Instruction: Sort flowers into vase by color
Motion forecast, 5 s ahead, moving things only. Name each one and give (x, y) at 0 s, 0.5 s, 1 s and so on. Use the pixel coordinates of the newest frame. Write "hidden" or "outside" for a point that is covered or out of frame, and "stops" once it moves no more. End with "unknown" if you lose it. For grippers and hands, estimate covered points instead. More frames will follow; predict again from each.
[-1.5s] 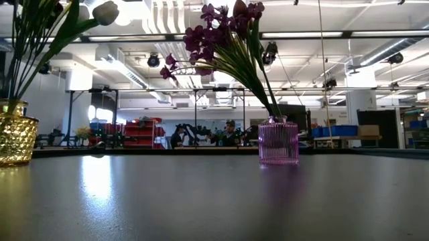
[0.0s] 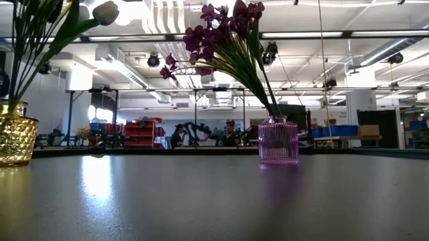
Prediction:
red flower bunch with green stems: (28, 35) (29, 36) (28, 37) (29, 37) (33, 38) (36, 39) stops

